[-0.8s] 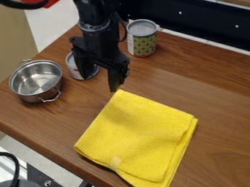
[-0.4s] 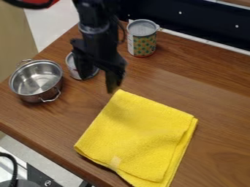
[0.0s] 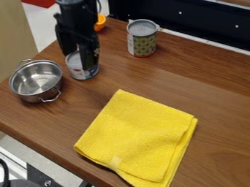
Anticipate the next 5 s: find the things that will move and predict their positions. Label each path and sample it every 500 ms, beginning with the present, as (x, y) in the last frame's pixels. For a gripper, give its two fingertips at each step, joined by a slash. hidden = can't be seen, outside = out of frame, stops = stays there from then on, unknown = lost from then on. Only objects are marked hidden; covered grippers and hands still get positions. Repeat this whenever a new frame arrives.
short tuna can: (82, 64) (82, 64) (83, 64) (83, 64) (83, 64) (85, 62) (88, 61) (93, 60) (107, 62) (122, 66) (135, 68)
black robot gripper: (69, 53)/(88, 69) (57, 47)/(72, 63) (56, 49)/(71, 65) (56, 51)/(70, 67) (55, 53)/(69, 69) (58, 56)/(72, 71) (65, 54)/(74, 70) (74, 52)/(77, 69) (87, 56)/(87, 74) (103, 56)/(101, 74) (117, 49)/(118, 67)

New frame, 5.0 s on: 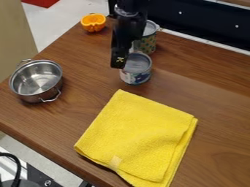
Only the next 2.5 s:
short tuna can: (135, 68) (135, 70) (135, 73) stops
black robot gripper: (117, 49)/(118, 67) (123, 49)/(126, 67) (130, 49)/(134, 66) (118, 45)/(127, 61) (94, 37)/(110, 51) (75, 31)/(96, 43)

